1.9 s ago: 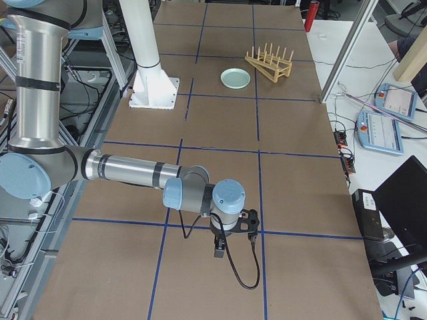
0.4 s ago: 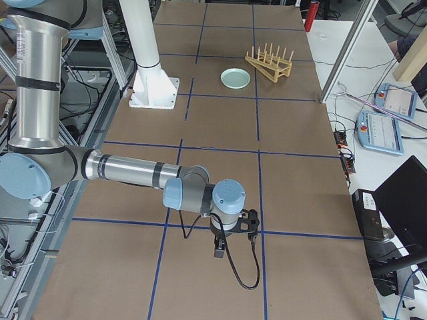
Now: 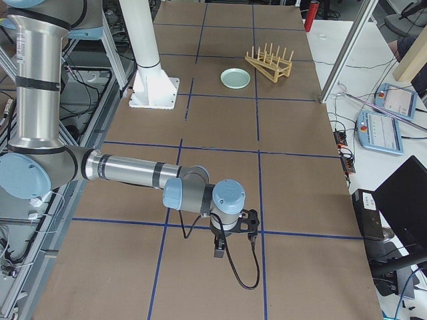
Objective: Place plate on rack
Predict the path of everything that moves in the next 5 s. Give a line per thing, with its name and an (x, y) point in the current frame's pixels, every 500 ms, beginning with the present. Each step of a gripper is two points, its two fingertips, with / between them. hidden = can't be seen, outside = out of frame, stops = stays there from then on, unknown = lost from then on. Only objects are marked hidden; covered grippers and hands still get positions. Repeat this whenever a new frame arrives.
pale green plate: (235, 78) (235, 78) (235, 78) (235, 78) (235, 78) (235, 78) (237, 78) (239, 77) (242, 75) (254, 60) (266, 46)
right gripper: outside (244, 31)/(242, 27) (244, 49)/(241, 45) (244, 76)/(240, 71) (243, 86)/(240, 81) (243, 91)/(240, 85) (244, 88)/(242, 84) (246, 85)/(244, 82) (249, 79)/(248, 77) (260, 58)/(260, 57) (272, 38)/(271, 36)

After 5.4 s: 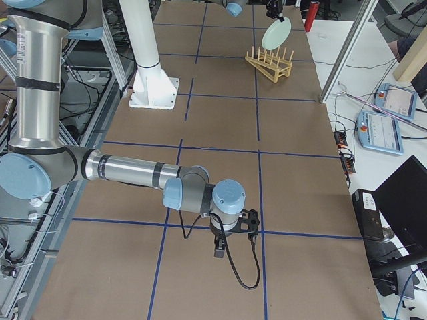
pale green plate: (276, 34) (282, 34) (285, 36) (284, 41) (282, 46) (282, 51) stops
right gripper: (282, 21)/(281, 19) (288, 20)/(286, 20) (291, 22)/(289, 22) (290, 28)/(288, 28) (288, 33)/(286, 33) (288, 36)/(284, 38) outside outside outside outside outside

